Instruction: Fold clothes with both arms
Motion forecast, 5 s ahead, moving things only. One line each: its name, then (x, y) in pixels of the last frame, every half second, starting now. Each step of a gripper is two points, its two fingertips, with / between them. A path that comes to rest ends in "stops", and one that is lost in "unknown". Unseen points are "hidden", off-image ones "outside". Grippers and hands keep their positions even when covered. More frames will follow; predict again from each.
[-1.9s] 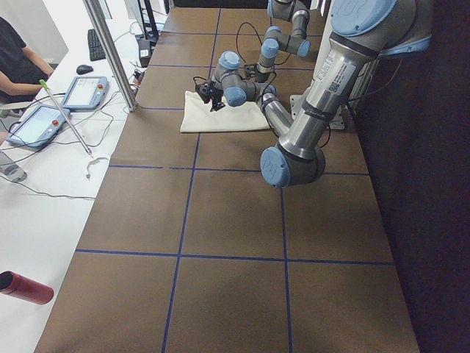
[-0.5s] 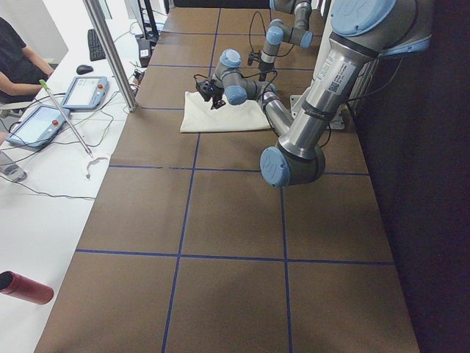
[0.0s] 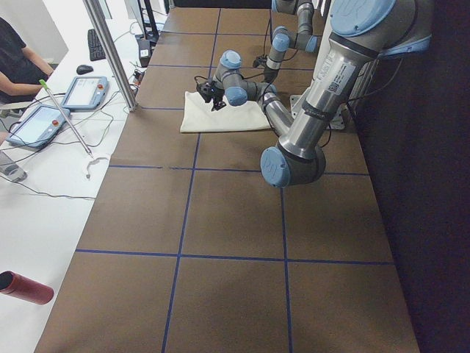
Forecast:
cream cloth garment: (228, 110) (228, 110) (228, 110) (228, 110) (228, 110) (228, 110) (228, 110) (228, 110) (231, 109) (235, 108) (240, 108)
robot's left gripper: (212, 111)/(207, 103) (213, 111)/(208, 103) (214, 111)/(208, 103) (228, 112)/(222, 104) (263, 121)/(255, 114) (273, 126)/(266, 120) (276, 130)/(269, 124) (279, 129)/(273, 124) (276, 123)/(276, 122) (283, 102)/(283, 102) (285, 93)/(285, 93)
robot's right gripper: (260, 96)/(265, 90) (260, 98)/(264, 94) (263, 96)/(263, 96) (263, 93)/(264, 93) (263, 92)/(263, 92) (263, 92)/(263, 92) (263, 92)/(263, 92) (263, 92)/(263, 92) (263, 92)/(263, 92) (273, 84)/(273, 83) (273, 71)/(273, 71)

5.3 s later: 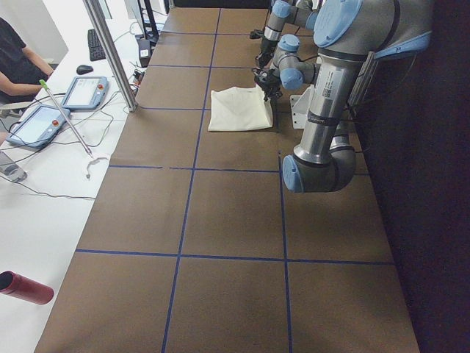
cream cloth garment: (243, 107) (238, 108) (233, 109) (230, 110) (228, 110) (228, 110) (229, 109) (230, 109) stops
robot's left gripper: (264, 100)/(264, 100) (240, 106)/(240, 105) (225, 113)/(225, 113) (217, 114)/(217, 114) (216, 110)/(214, 107) (222, 116)/(222, 116) (229, 119)/(229, 119) (249, 117)/(249, 117) (261, 120)/(261, 120) (264, 115)/(264, 115) (246, 118)/(245, 117)
robot's right gripper: (256, 75)/(257, 75) (239, 81)/(239, 81) (228, 88)/(229, 88) (223, 89)/(223, 89) stops

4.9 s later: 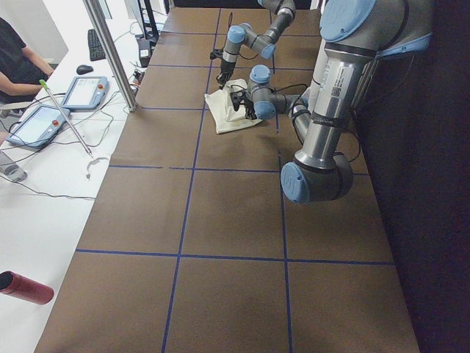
cream cloth garment: (233, 107) (233, 107) (232, 107) (232, 107) (229, 109) (225, 111) (222, 113) stops
robot's left gripper: (248, 117)/(248, 117) (239, 119)/(238, 115) (237, 120)/(235, 117) (235, 120)/(234, 118) (230, 119)/(230, 118) (226, 122)/(226, 121) (220, 130)/(220, 130) (209, 129)/(209, 128) (214, 126)/(212, 120) (226, 127)/(226, 127) (230, 136)/(230, 136)
robot's right gripper: (220, 89)/(221, 89) (220, 89)/(220, 89) (220, 89)/(220, 89) (220, 89)/(220, 89) (220, 89)/(220, 89) (216, 91)/(216, 91) (208, 93)/(211, 91) (205, 92)/(214, 86) (210, 89)/(218, 84) stops

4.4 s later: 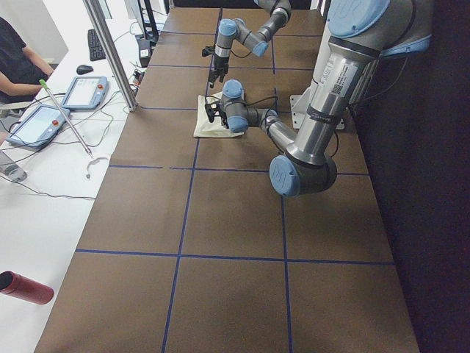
robot's left gripper: (224, 125)/(224, 125) (230, 134)/(230, 134) (232, 141)/(232, 141) (223, 147)/(223, 147) (214, 170)/(214, 170) (199, 208)/(201, 205) (198, 228)/(206, 209) (201, 242)/(208, 217) (210, 252)/(215, 226) (211, 251)/(216, 225) (214, 252)/(219, 227)
robot's right gripper: (211, 88)/(219, 83) (211, 87)/(219, 82) (212, 79)/(220, 74) (215, 63)/(221, 56) (217, 39)/(220, 32) (221, 18)/(222, 12) (227, 13)/(227, 7) (229, 13)/(229, 7) stops

